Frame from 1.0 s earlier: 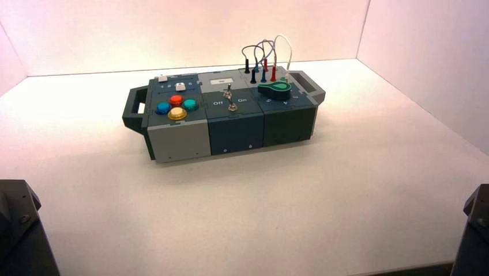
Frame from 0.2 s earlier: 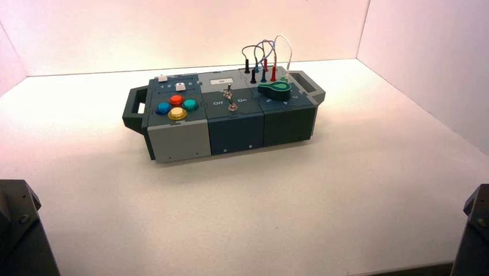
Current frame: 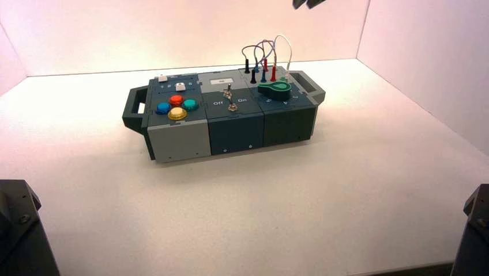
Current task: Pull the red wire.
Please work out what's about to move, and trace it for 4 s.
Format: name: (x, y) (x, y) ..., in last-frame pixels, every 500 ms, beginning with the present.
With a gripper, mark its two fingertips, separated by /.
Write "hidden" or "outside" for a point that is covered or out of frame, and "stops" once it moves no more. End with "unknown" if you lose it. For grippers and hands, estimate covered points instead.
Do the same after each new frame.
red wire plug: (274, 74) (274, 74) (274, 74) (274, 74) (274, 74) (274, 74) (274, 74) (274, 68) (274, 61)
white wire: (287, 55) (288, 55) (288, 55) (292, 55) (298, 56) stops
robot's right gripper: outside/(322, 0) (269, 36)/(301, 36) (256, 51)/(286, 50) (265, 57)/(295, 55) (262, 67)/(290, 64) (271, 68)/(275, 67) (273, 68)/(273, 68) (273, 54)/(273, 54) (274, 49)/(274, 49)

